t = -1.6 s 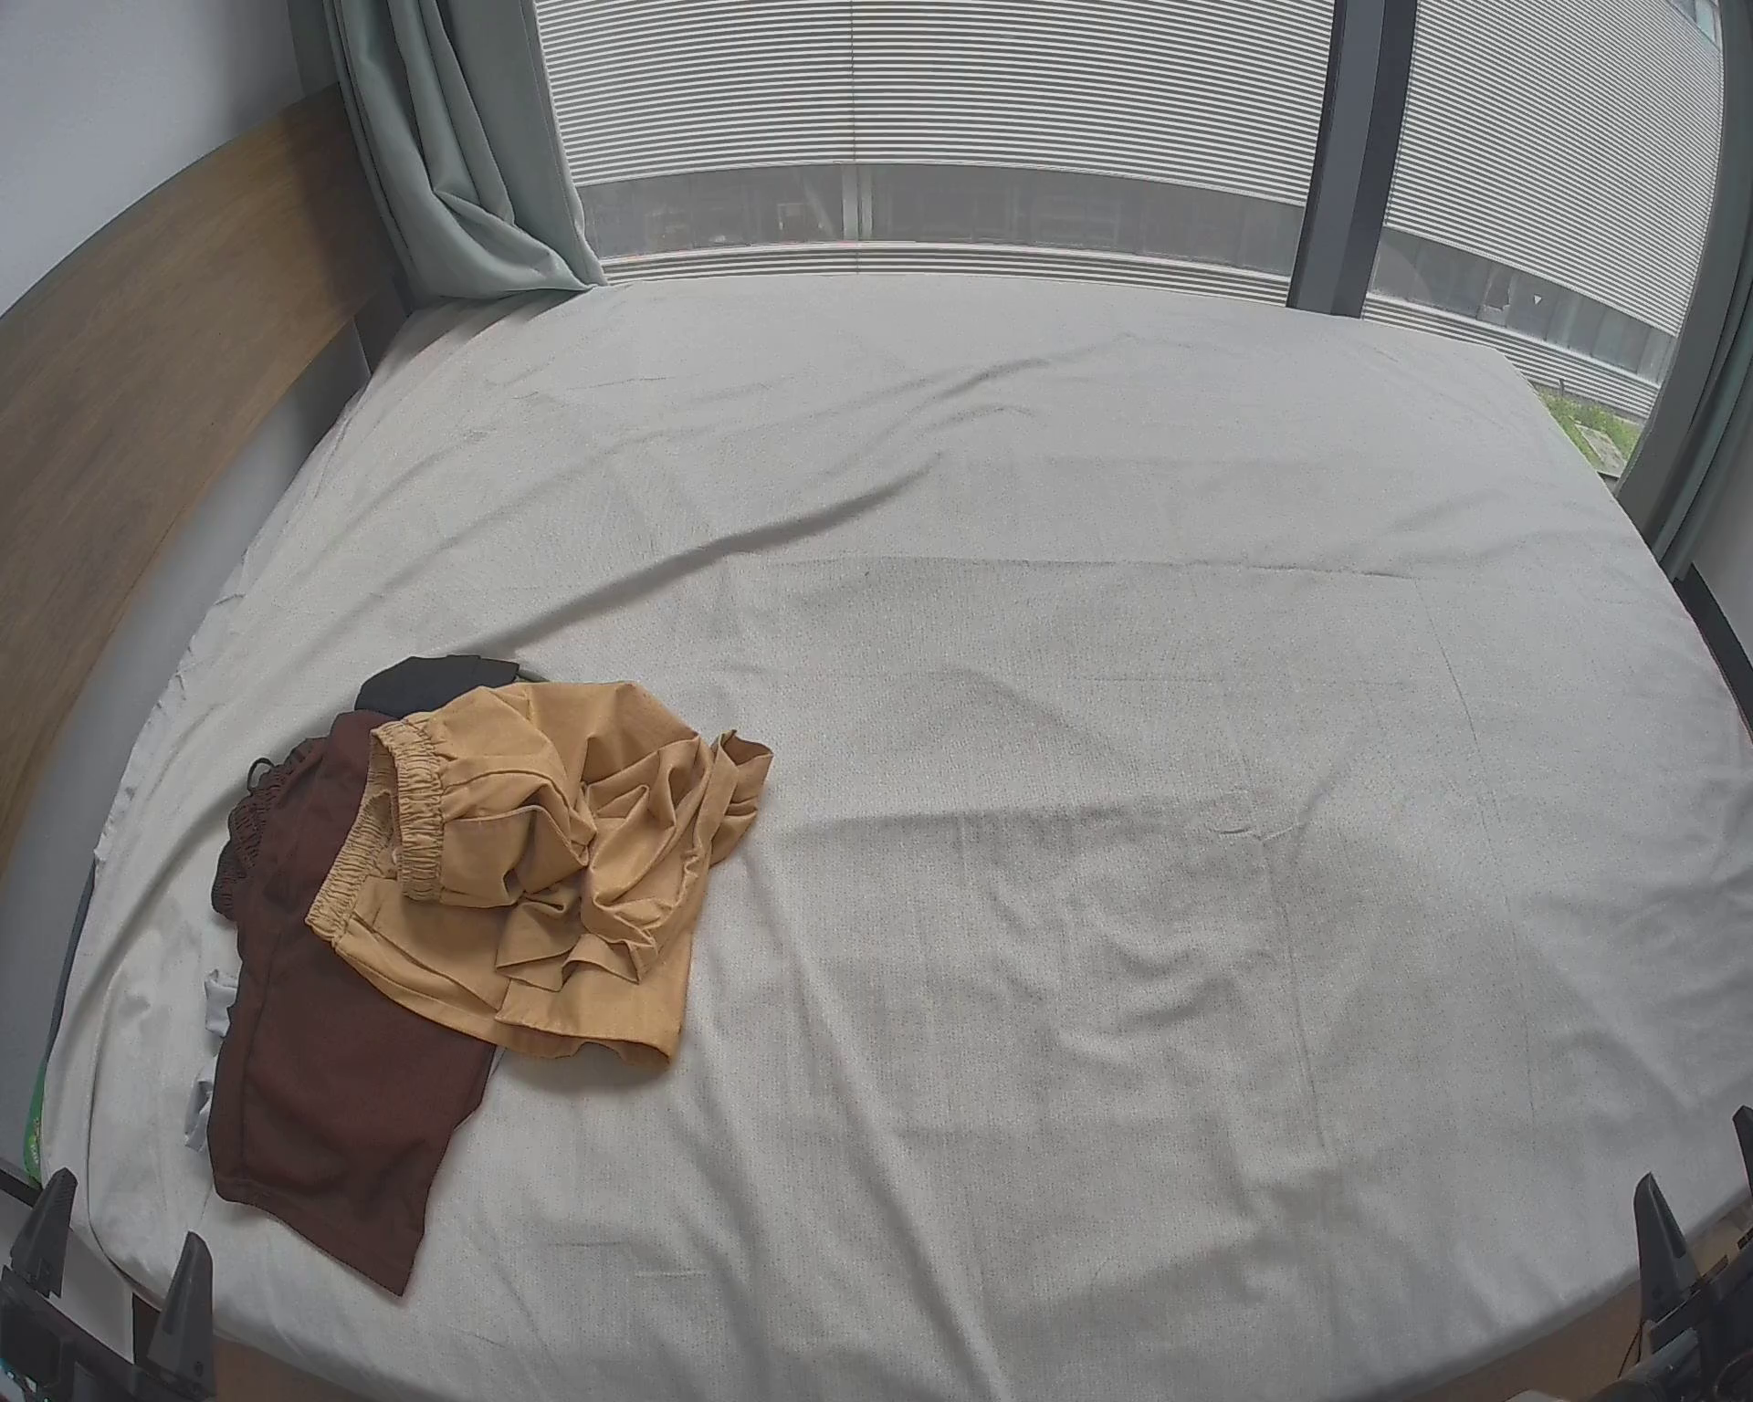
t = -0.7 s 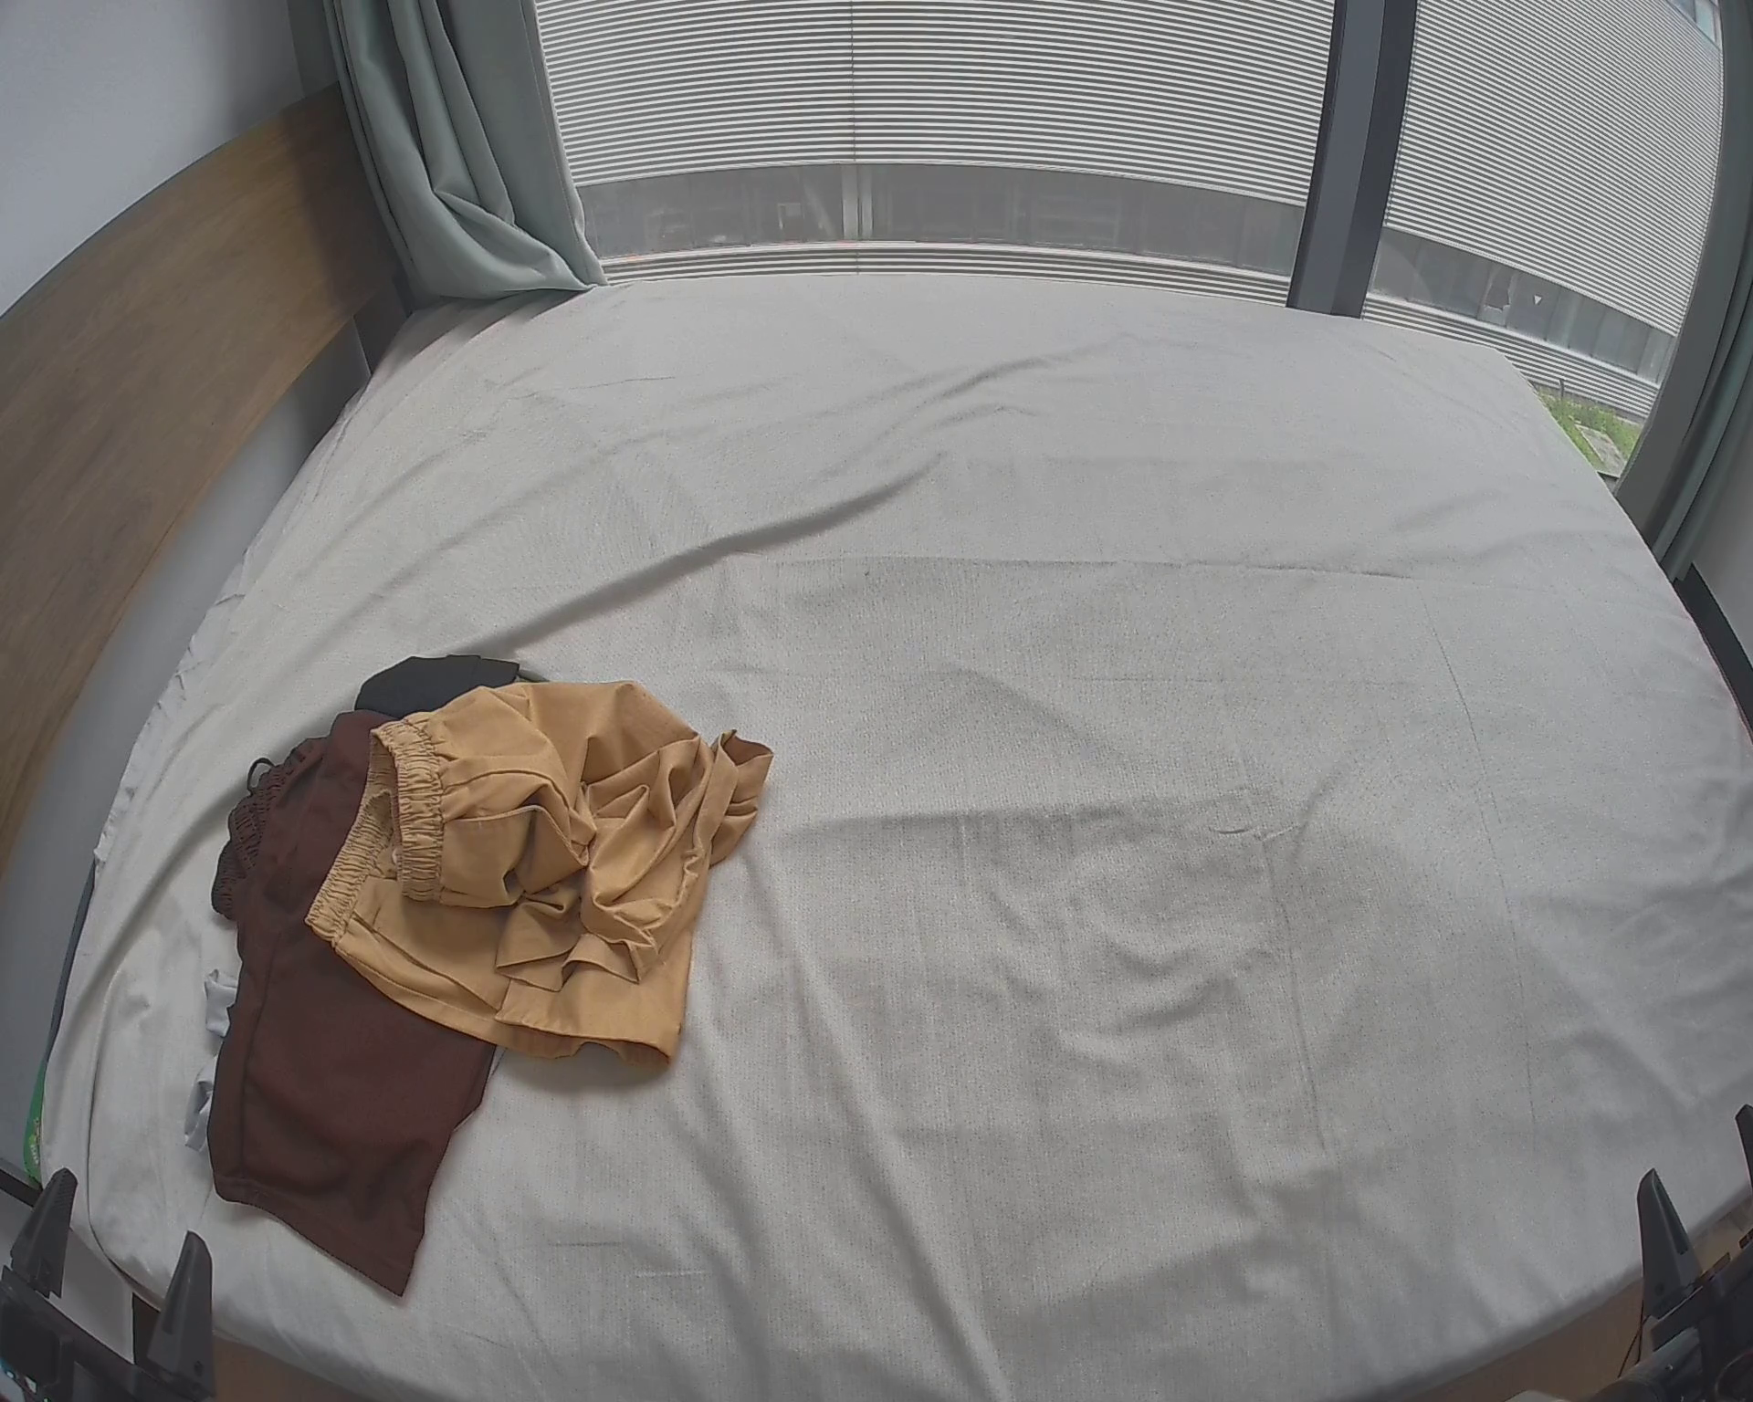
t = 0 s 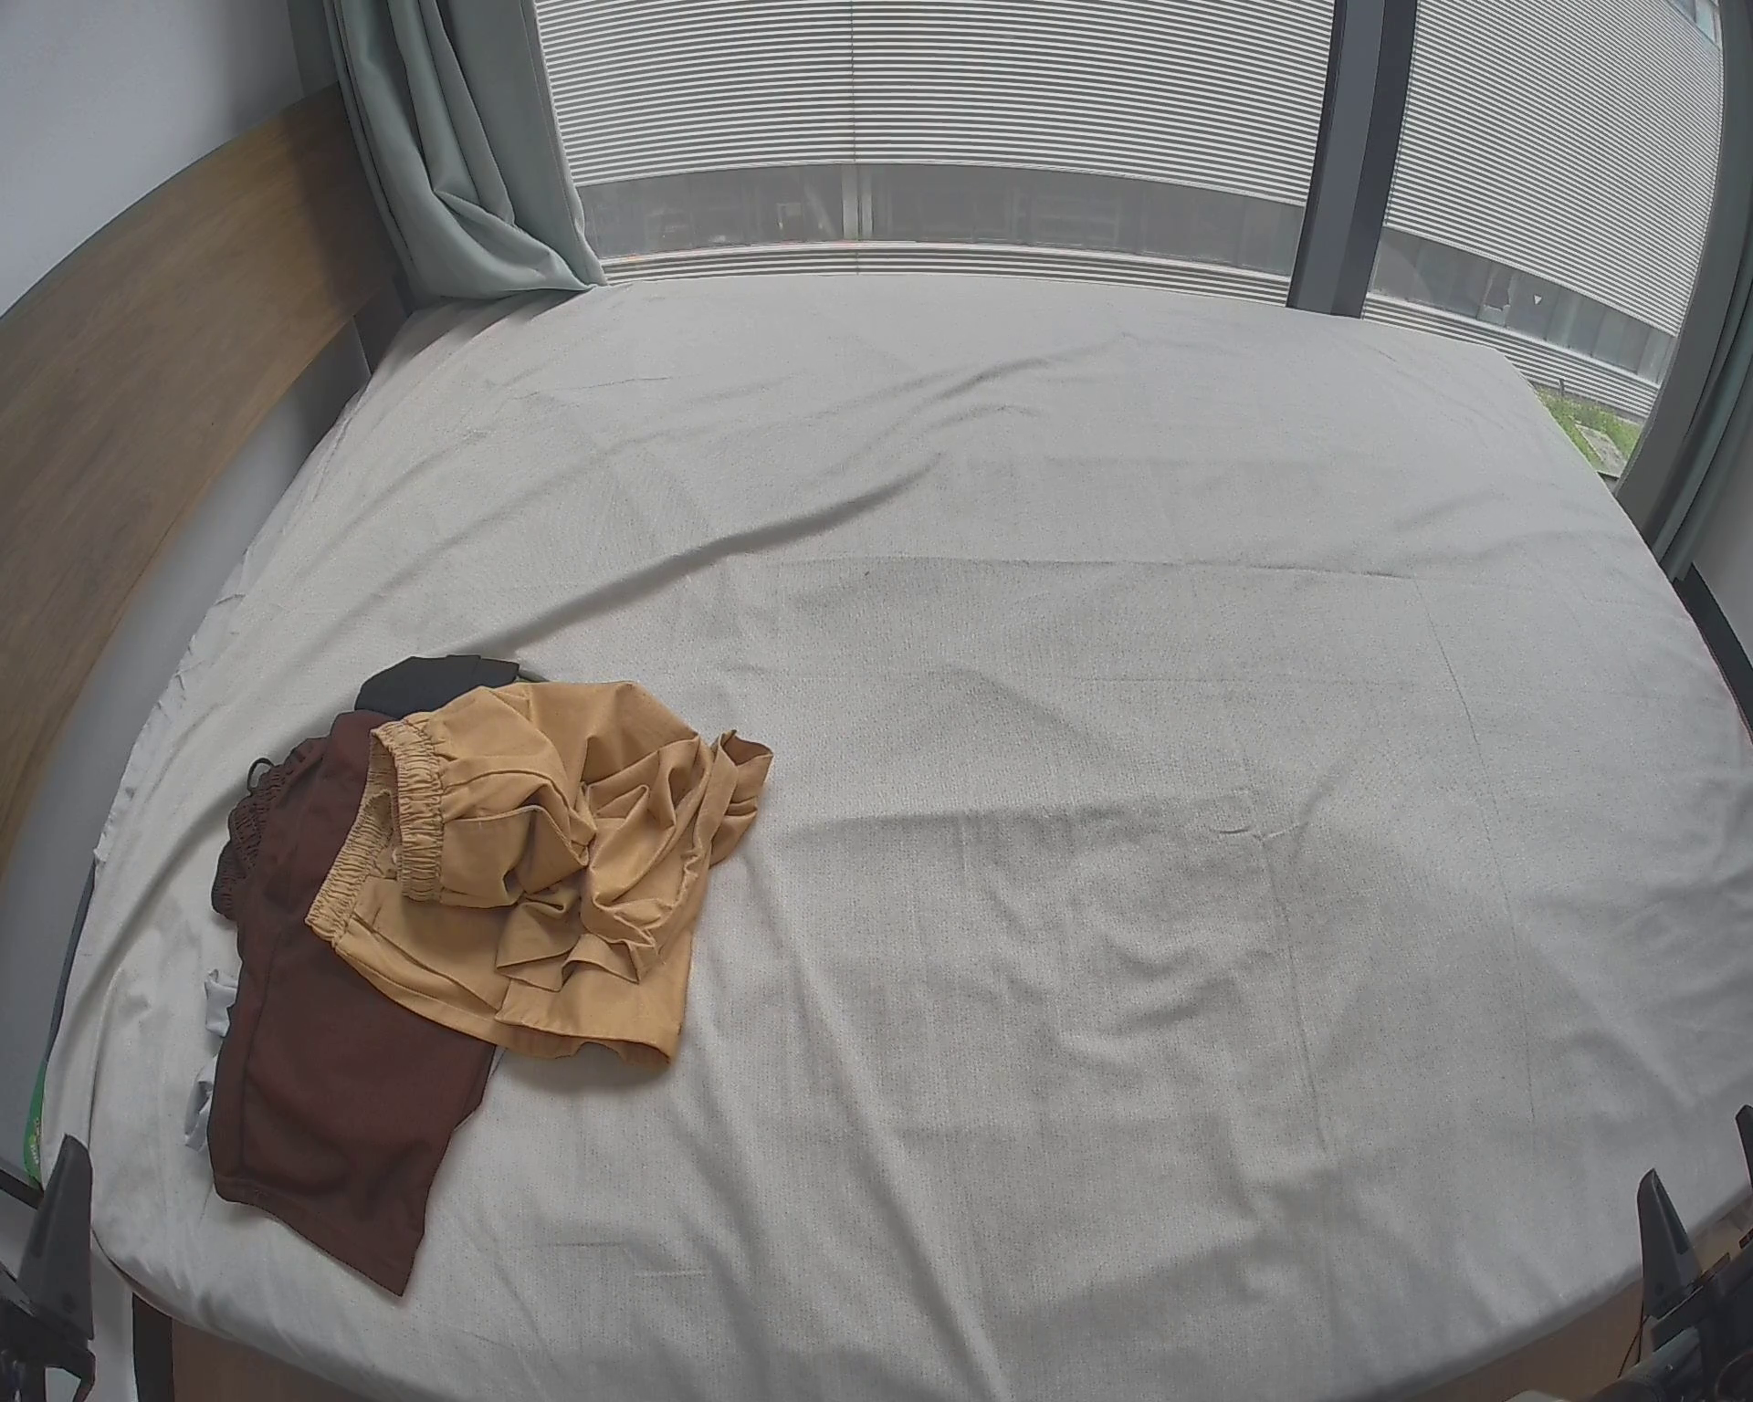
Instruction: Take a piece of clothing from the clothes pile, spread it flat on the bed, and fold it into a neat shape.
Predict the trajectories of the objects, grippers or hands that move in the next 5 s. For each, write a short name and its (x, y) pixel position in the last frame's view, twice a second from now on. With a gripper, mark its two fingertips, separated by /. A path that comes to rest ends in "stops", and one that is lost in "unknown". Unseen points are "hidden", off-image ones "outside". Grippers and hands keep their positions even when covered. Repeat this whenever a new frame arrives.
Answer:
robot's left gripper: outside/(78, 1141) outside/(66, 1008) (72, 943)/(159, 980) (119, 902)/(212, 918) (201, 866)/(300, 862) (248, 827)/(341, 816) (295, 811)/(387, 794) (320, 816)/(407, 799) (371, 827)/(453, 815) (400, 817)/(479, 803) (421, 814)/(501, 802)

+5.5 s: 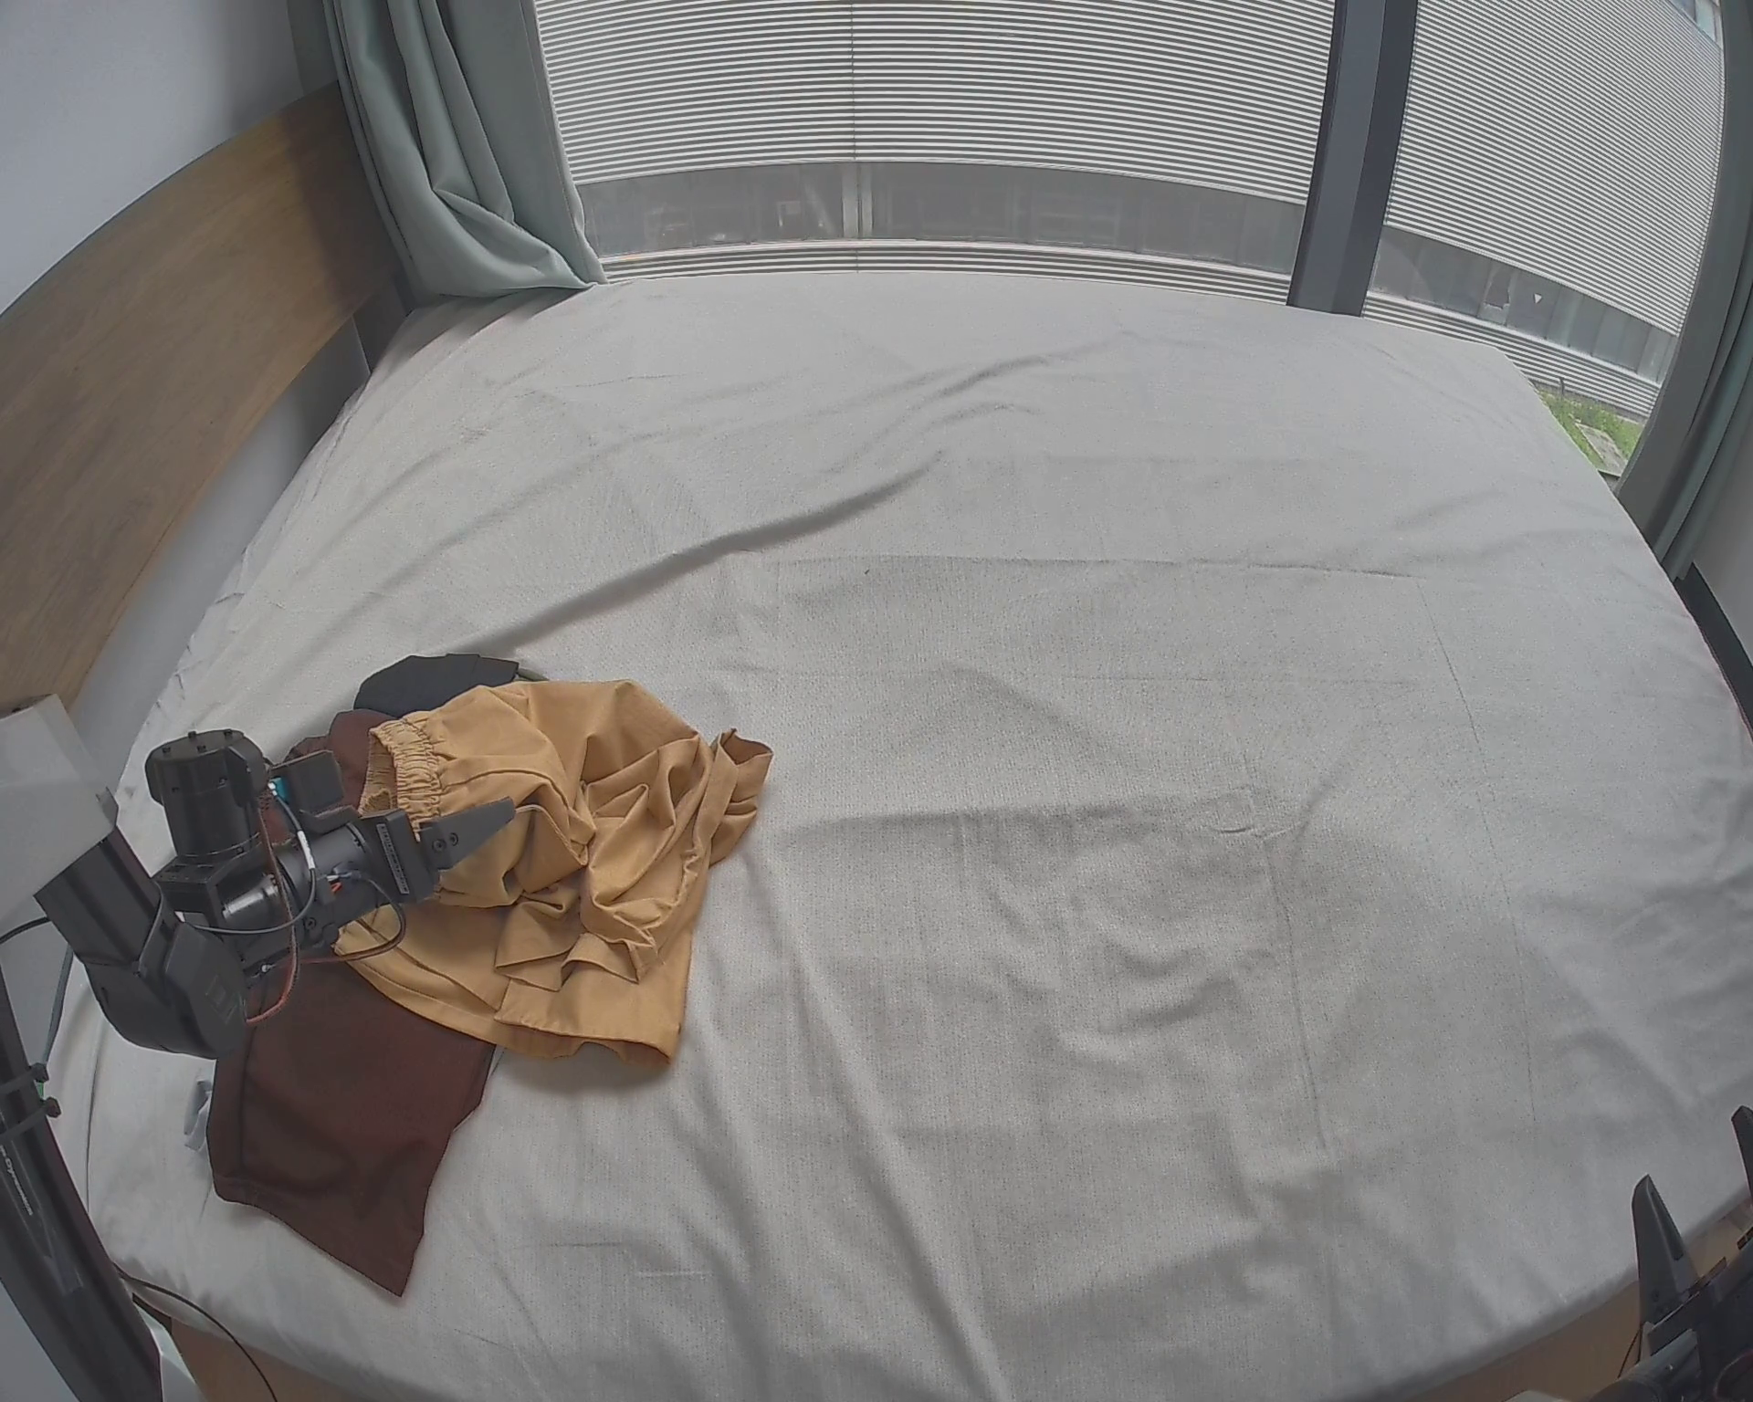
tan drawstring shorts: (542, 865) (542, 865) (543, 861) (545, 854) (546, 851) (551, 847) (564, 840) (597, 830) (691, 828) (811, 851) (881, 885)
robot's left gripper: (433, 821)/(511, 812) (469, 816)/(474, 815) (461, 804)/(465, 802) (449, 760)/(453, 758) (431, 745)/(435, 743) (447, 688)/(450, 685) (502, 645)/(505, 641) (583, 613)/(587, 609) (687, 544)/(692, 537) (831, 561)/(837, 554) (1012, 607)/(1019, 600)

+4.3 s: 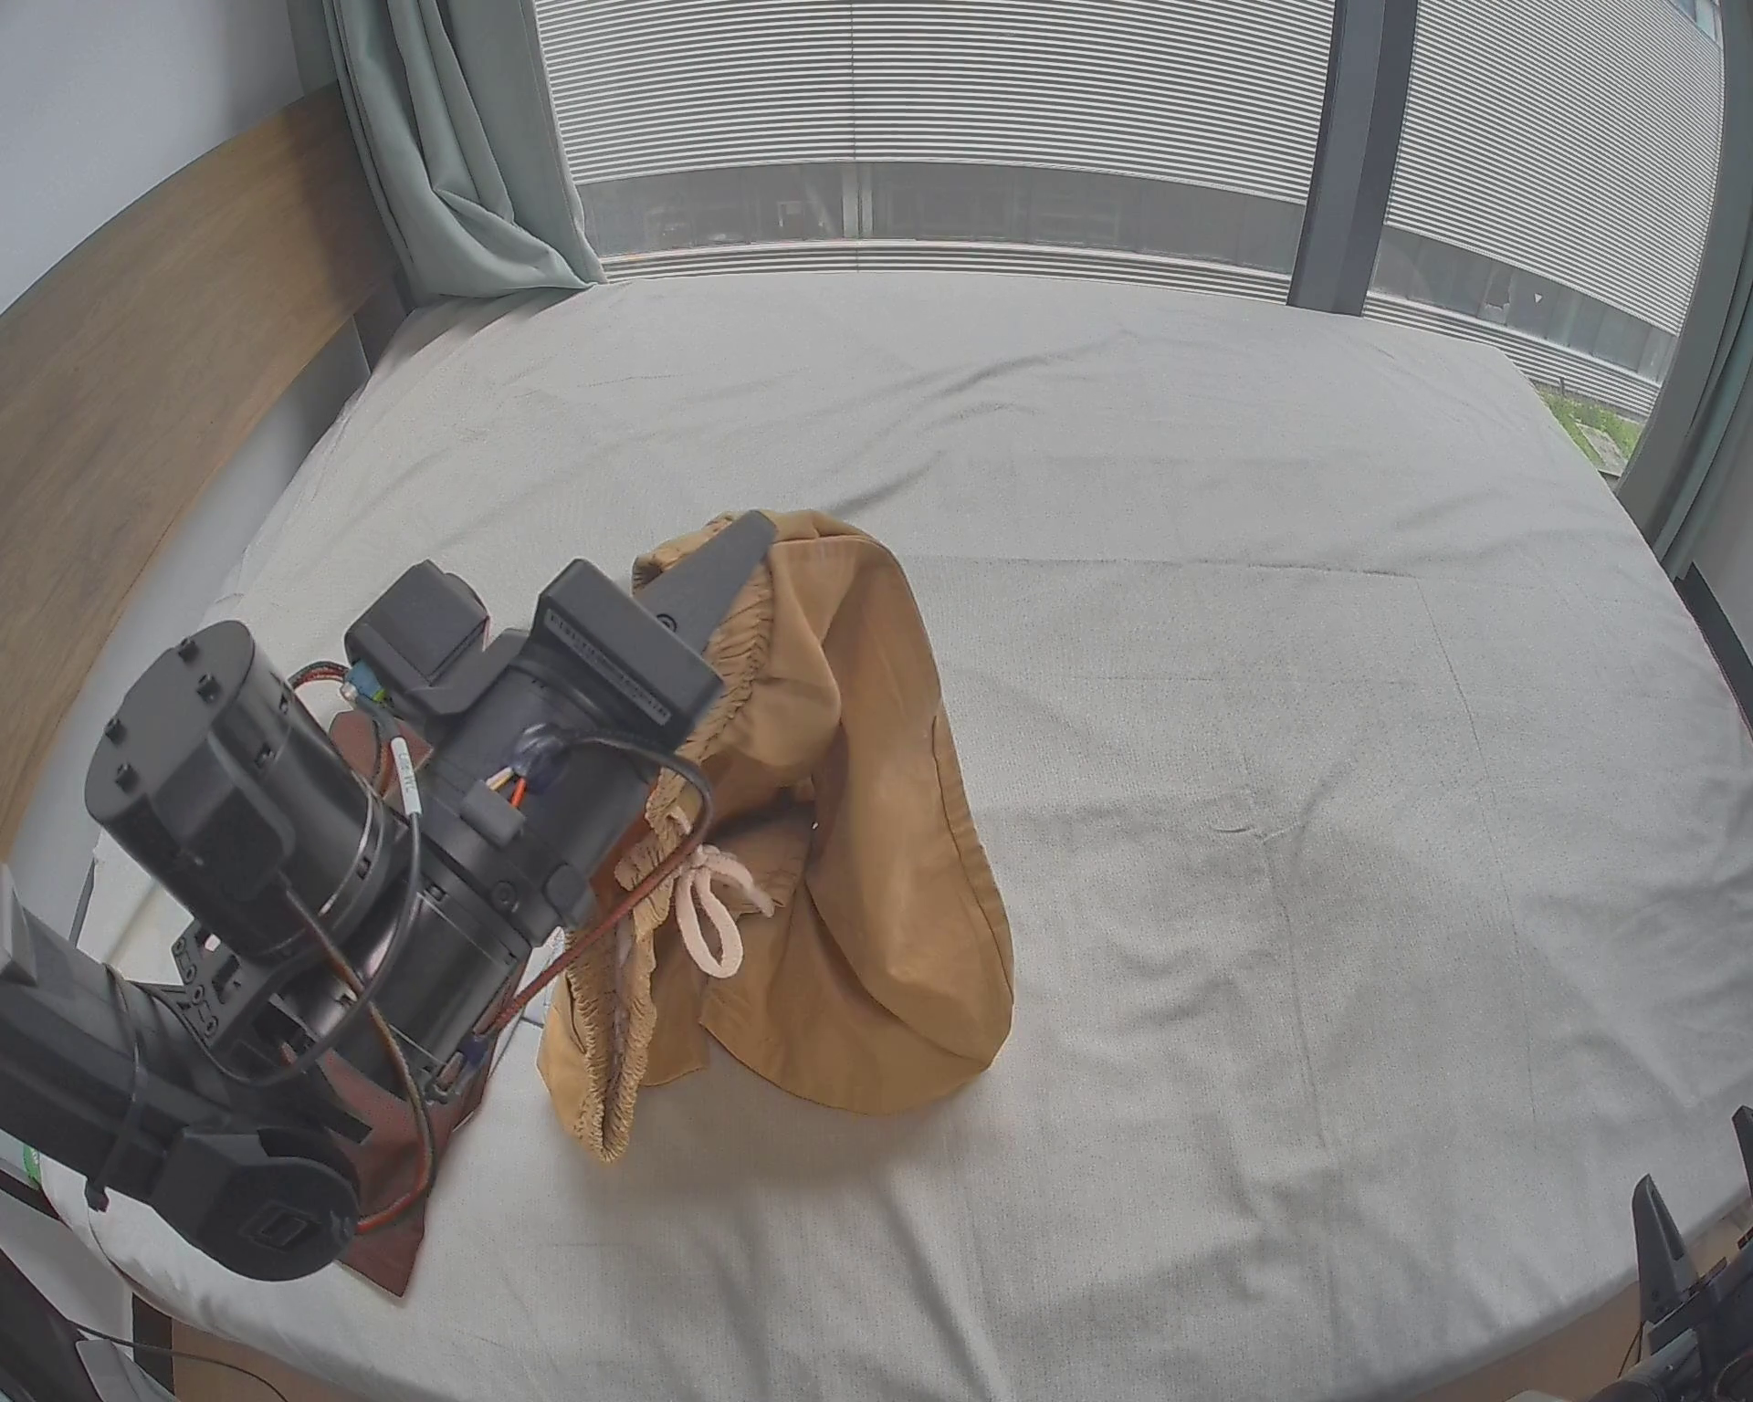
tan drawstring shorts: (783, 838) (853, 872) (922, 905) (1041, 938) (1191, 901) (1164, 879) (1053, 915) (931, 963) (904, 979) (904, 991) (902, 1003)
robot's left gripper: (758, 542)/(763, 534) (926, 567)/(932, 560) (1124, 672)/(1131, 666) (1315, 675)/(1323, 669) (1490, 458)/(1498, 447) (1325, 402)/(1331, 389) (989, 600)/(994, 591) (761, 725)/(764, 721) (680, 771)/(683, 767) (627, 827)/(631, 824) (603, 870)/(608, 868)

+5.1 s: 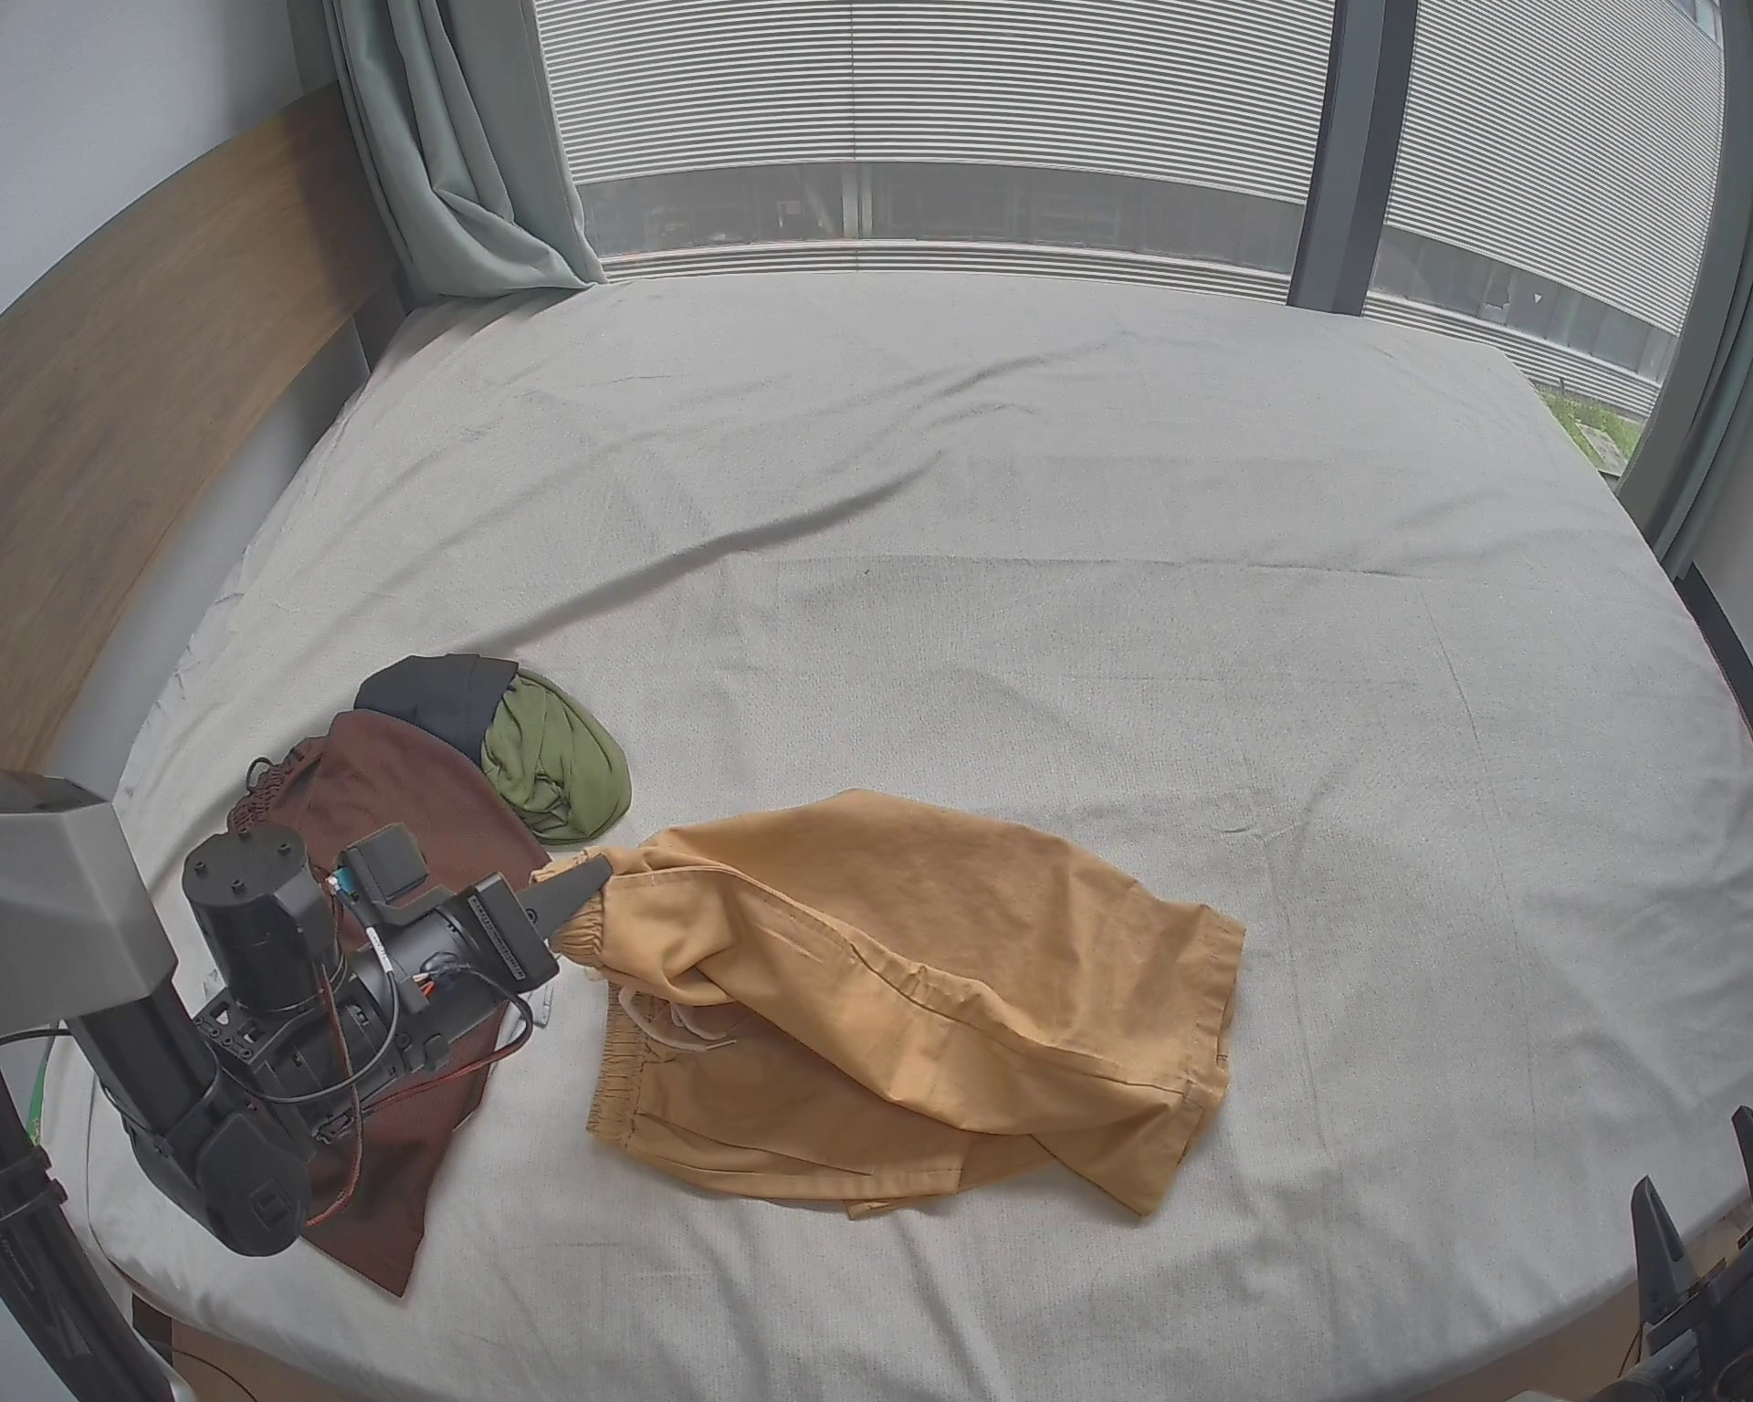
robot's right gripper: (1645, 1179)/(1739, 1111) (1645, 1180)/(1739, 1110) (1730, 1092)/outside (1662, 1074)/(1697, 1027) (1543, 1139)/(1591, 1070) (1472, 1138)/(1515, 1056) (1395, 1062)/(1447, 1015) (1322, 1055)/(1378, 1021) (1252, 1073)/(1311, 1044) (1216, 1087)/(1279, 1063) (1183, 1070)/(1245, 1052)

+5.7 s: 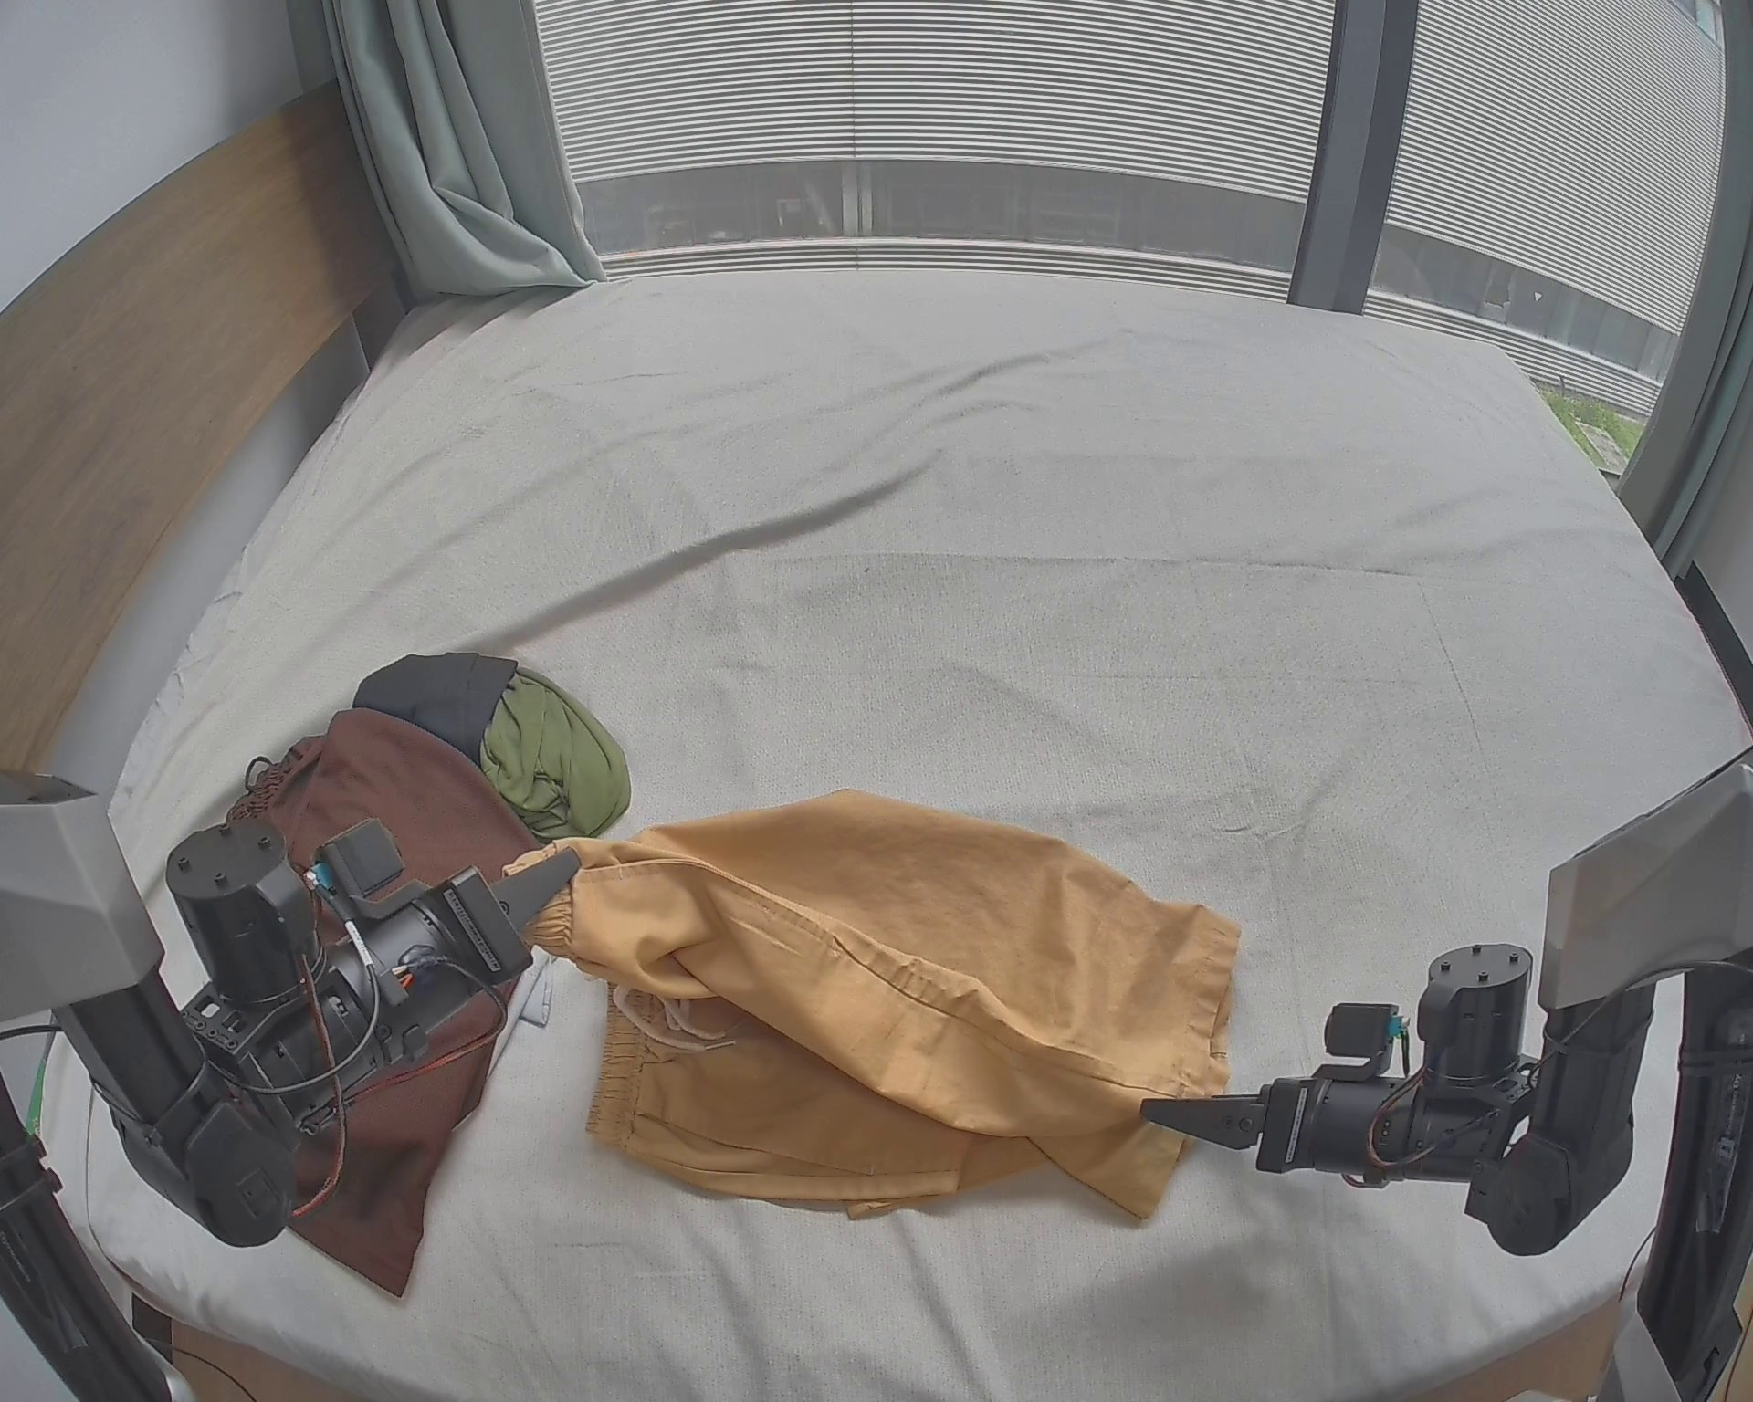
robot's right gripper: (1146, 1103)/(1214, 1098) (1116, 1096)/(1183, 1097) (1102, 1074)/(1166, 1081) (1126, 1064)/(1179, 1072) (1187, 1032)/(1189, 1033) (1209, 1040)/(1211, 1040) (1122, 1094)/(1168, 1088) (1086, 1115)/(1135, 1103) (1079, 1094)/(1128, 1079) (1104, 1081)/(1106, 1080) (1135, 1012)/(1137, 1012)

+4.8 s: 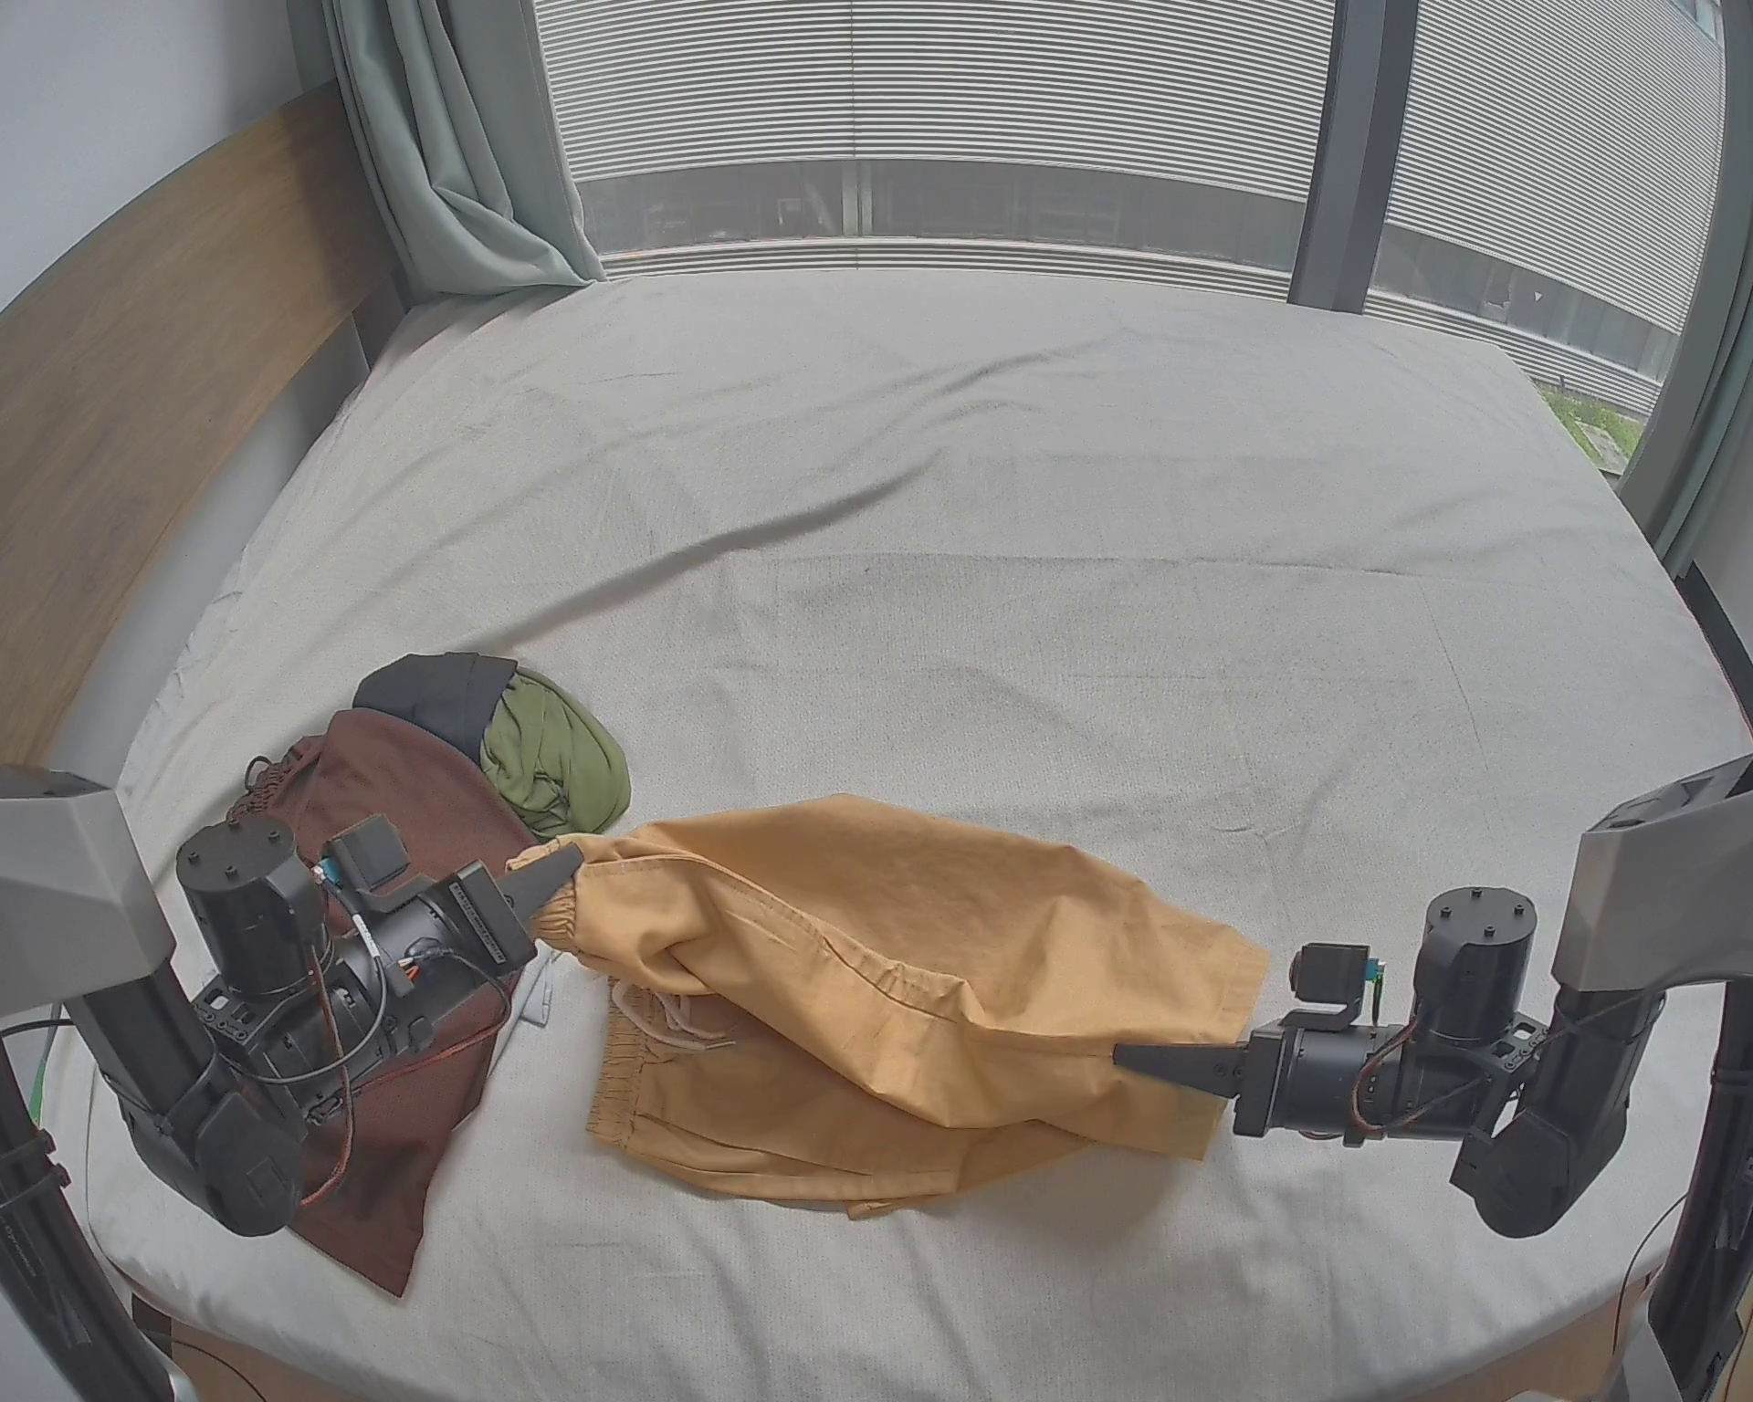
tan drawstring shorts: (896, 999) (880, 983) (872, 968) (867, 953) (867, 941) (869, 930) (871, 922) (872, 912) (875, 898) stops
robot's left gripper: (573, 860)/(578, 858) (563, 801)/(568, 800) (546, 785)/(551, 785) (496, 748)/(501, 747) (486, 731)/(490, 730) (472, 716)/(476, 715) (465, 714)/(469, 713) (451, 705)/(455, 704) (441, 699)/(444, 698) stops
robot's right gripper: (1118, 1048)/(1121, 1048) (1158, 972)/(1160, 971) (1179, 912)/(1180, 911) (1205, 843)/(1206, 843) (1229, 801)/(1230, 801) (1261, 760)/(1261, 760) (1268, 751)/(1269, 752) (1286, 730)/(1286, 731) (1313, 706)/(1314, 706) (1331, 689)/(1331, 691) (1327, 676)/(1328, 677)

